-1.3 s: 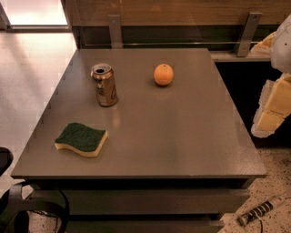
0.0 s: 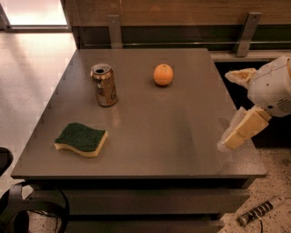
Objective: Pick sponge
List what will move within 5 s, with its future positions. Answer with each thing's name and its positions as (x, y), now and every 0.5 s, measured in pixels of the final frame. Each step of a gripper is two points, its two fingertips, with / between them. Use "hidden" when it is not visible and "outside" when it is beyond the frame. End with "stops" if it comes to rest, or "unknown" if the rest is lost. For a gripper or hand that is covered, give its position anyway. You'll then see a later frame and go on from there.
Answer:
green and yellow sponge: (81, 140) (81, 140) (81, 140) (81, 140) (81, 140) (81, 140) (81, 140) (81, 138) (80, 137) (78, 136) (76, 135)
white robot gripper: (226, 76)/(220, 148) (195, 80)/(185, 150) (180, 83)/(166, 152) (167, 87)/(150, 154) (143, 94)/(124, 160) (123, 102)/(103, 166) (110, 110)/(90, 171) (97, 121)/(84, 157) (91, 126)/(82, 152) (90, 124)/(81, 151) (89, 122)/(80, 149)

